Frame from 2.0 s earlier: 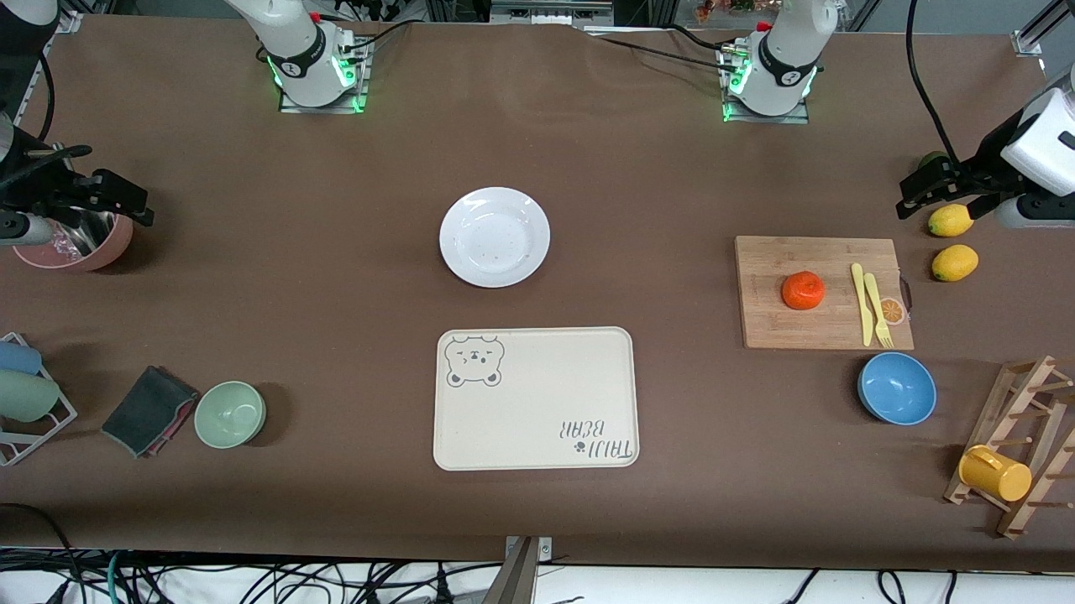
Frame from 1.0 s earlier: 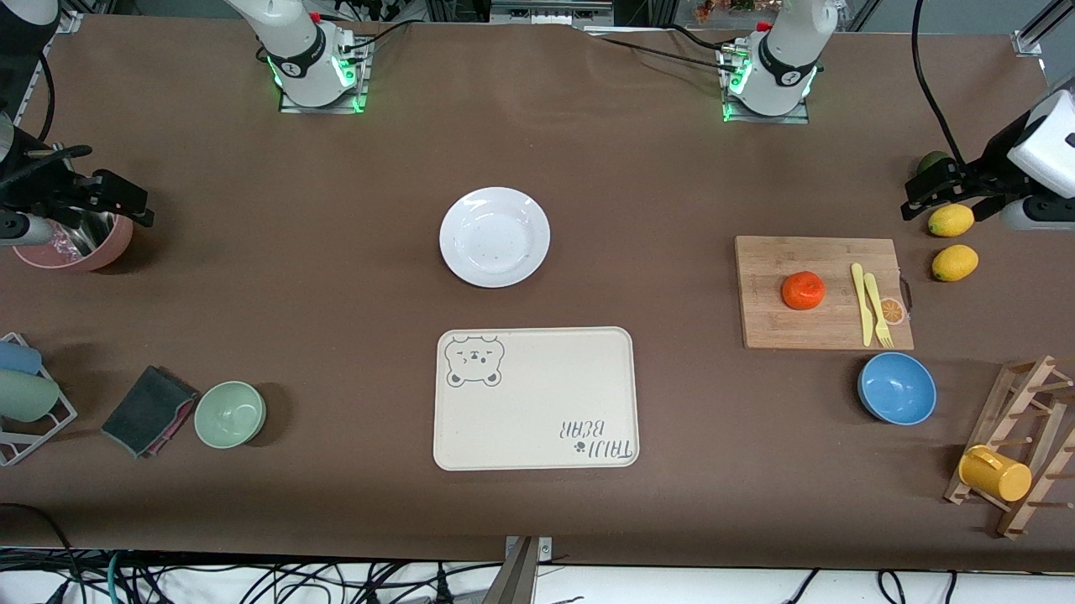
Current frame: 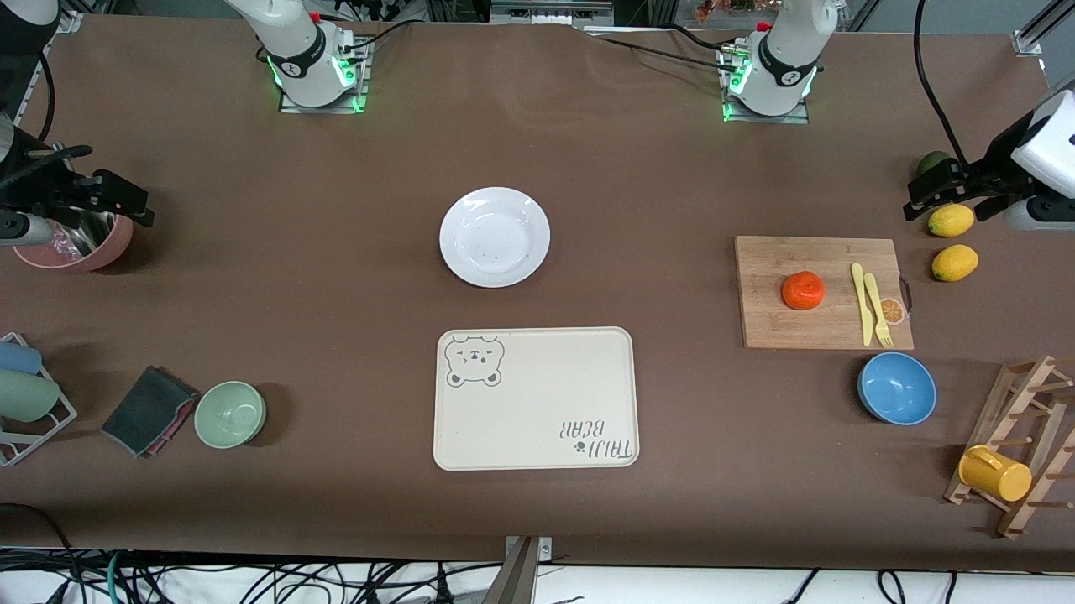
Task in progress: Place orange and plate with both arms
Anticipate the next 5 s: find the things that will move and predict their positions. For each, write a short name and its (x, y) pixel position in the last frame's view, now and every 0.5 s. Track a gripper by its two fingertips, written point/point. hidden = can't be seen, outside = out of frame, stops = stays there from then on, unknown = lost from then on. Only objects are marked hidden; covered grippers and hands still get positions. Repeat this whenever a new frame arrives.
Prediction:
robot's left gripper: (908, 214)/(974, 214) (908, 214)/(974, 214) (909, 214)/(974, 214) (909, 214)/(974, 214) (893, 218)/(956, 220) (850, 251)/(904, 252) (823, 280)/(872, 282) (807, 286)/(854, 288) (792, 281)/(837, 283) (781, 275)/(825, 279) (786, 275)/(830, 280)

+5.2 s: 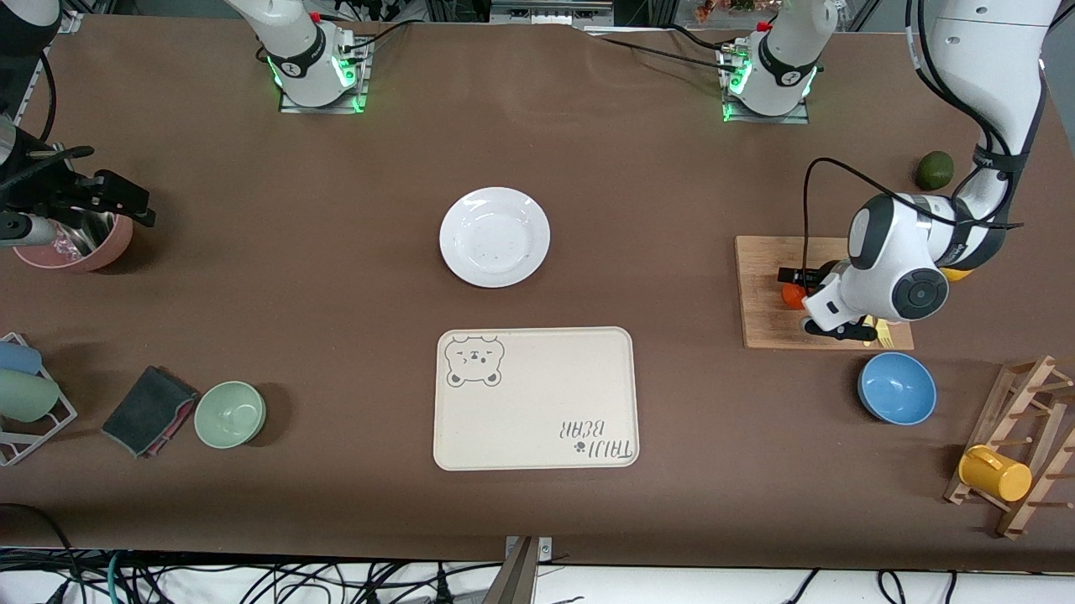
orange fruit: (803, 290) (804, 291) (805, 291) (806, 292) hidden hidden hidden hidden hidden hidden (497, 233)
robot's left gripper: (786, 275)/(830, 280) (784, 277)/(827, 283) (783, 284)/(824, 289) (788, 288)/(823, 292) (787, 295)/(820, 297) (724, 291)/(756, 296) (611, 254)/(644, 258) (535, 228)/(568, 225) (489, 219)/(521, 214) (484, 225)/(515, 219) (475, 243)/(517, 234)
robot's right gripper: (83, 222)/(149, 221) (84, 222)/(149, 221) (84, 222)/(149, 221) (85, 223)/(151, 220) (85, 223)/(151, 220) (85, 223)/(151, 220) (85, 223)/(151, 220) (85, 222)/(151, 220) (85, 222)/(151, 220) (85, 222)/(151, 220) (105, 216)/(169, 213)

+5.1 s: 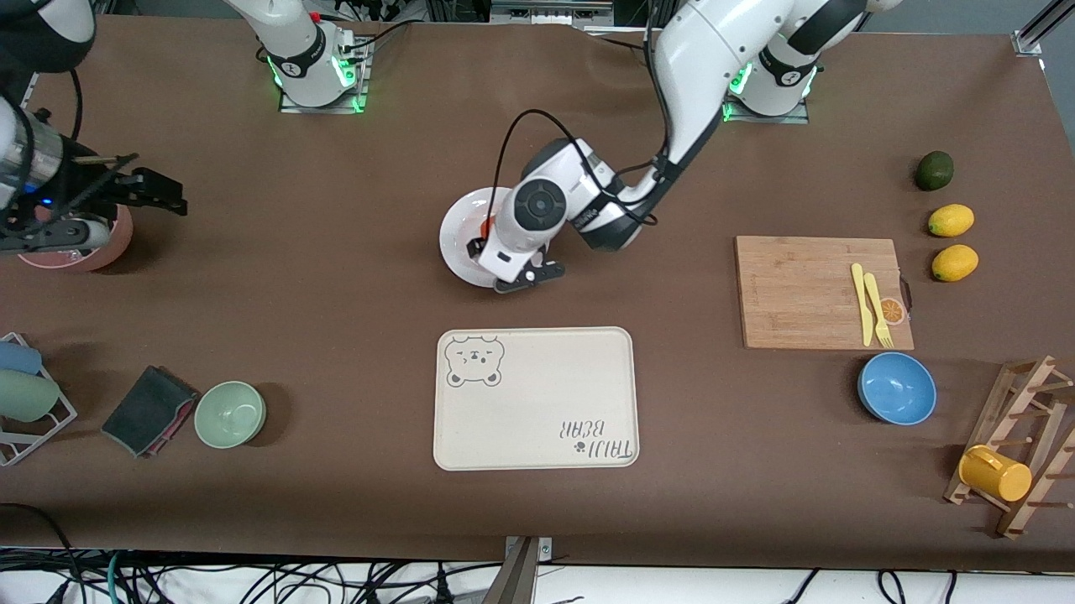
orange fruit: (497, 233) (497, 233) (497, 233) (497, 233) (497, 233) (497, 233) (497, 233) (497, 233) (498, 233) (500, 237) (502, 257)
white plate: (494, 237) (494, 237) (494, 237) (494, 237) (494, 237) (494, 237) (495, 237) (495, 237) (495, 236) (495, 237) (497, 259)
robot's left gripper: (481, 249)/(522, 238) (549, 280)/(596, 269) (698, 345)/(746, 330) (813, 365)/(862, 353) (867, 363)/(919, 347) (896, 345)/(951, 333) (906, 287)/(970, 282) (907, 211)/(976, 210) (921, 199)/(990, 198) (915, 212)/(983, 212) (911, 216)/(977, 217)
robot's right gripper: (116, 214)/(179, 210) (204, 204)/(253, 196) (329, 233)/(356, 229) (392, 250)/(410, 235) (416, 260)/(434, 241) (435, 258)/(454, 242) (445, 254)/(459, 243) (454, 250)/(464, 241) (460, 245)/(462, 243) (457, 241)/(457, 240) (456, 266)/(457, 265)

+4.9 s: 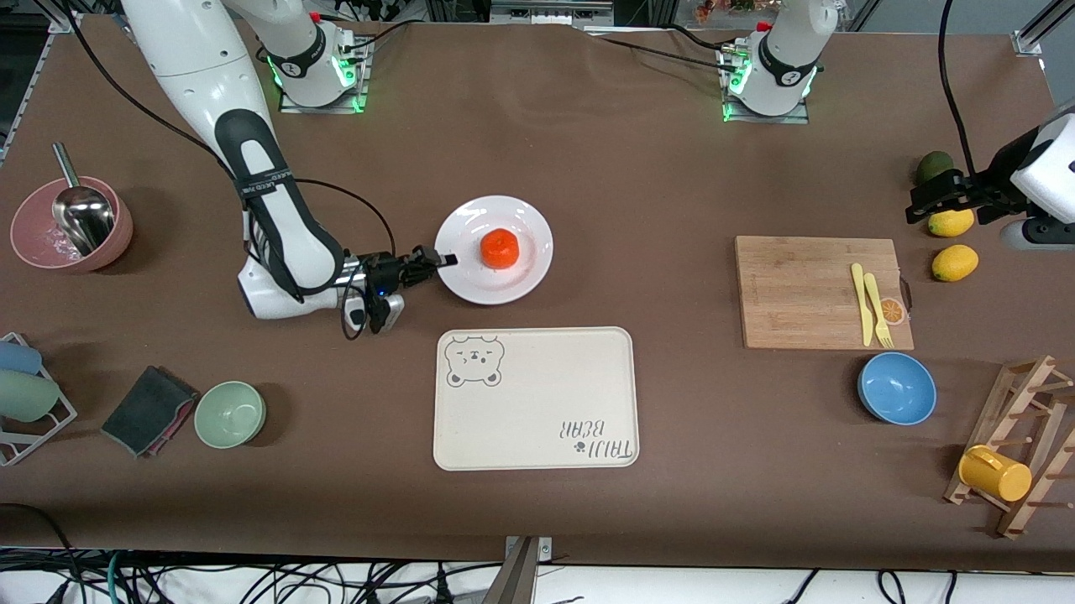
orange fruit: (499, 248) (523, 318) (547, 387) stops
white plate: (494, 250) (517, 319) (539, 387) stops
robot's left gripper: (911, 216)/(977, 216) (912, 217)/(978, 217) (912, 218)/(977, 219) (912, 224)/(977, 224) (916, 231)/(983, 231) (921, 235)/(988, 235) stops
robot's right gripper: (455, 259)/(456, 258) (471, 319)/(472, 318) (501, 382)/(503, 381) (500, 381)/(502, 381) (475, 392)/(496, 376) (406, 399)/(440, 365) (276, 370)/(318, 333) (128, 259)/(188, 233) (133, 217)/(192, 205) (53, 231)/(118, 226) (68, 195)/(133, 193)

